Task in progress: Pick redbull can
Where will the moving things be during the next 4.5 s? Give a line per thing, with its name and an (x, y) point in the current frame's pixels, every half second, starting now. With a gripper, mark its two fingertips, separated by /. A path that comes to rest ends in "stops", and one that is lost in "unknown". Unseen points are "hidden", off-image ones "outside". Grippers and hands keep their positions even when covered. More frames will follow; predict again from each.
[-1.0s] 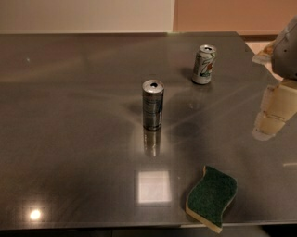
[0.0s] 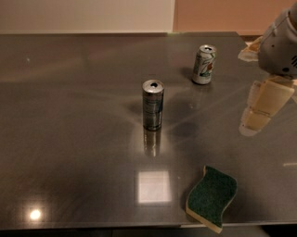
robot gripper: (246, 132)/(240, 56) (223, 127)/(217, 54) (202, 125)/(197, 57) (184, 125)/(180, 60) (167, 126)/(165, 63) (157, 123)/(159, 64) (150, 122)/(154, 69) (146, 123)/(150, 76) (143, 113)/(148, 87) (143, 107)/(148, 81)

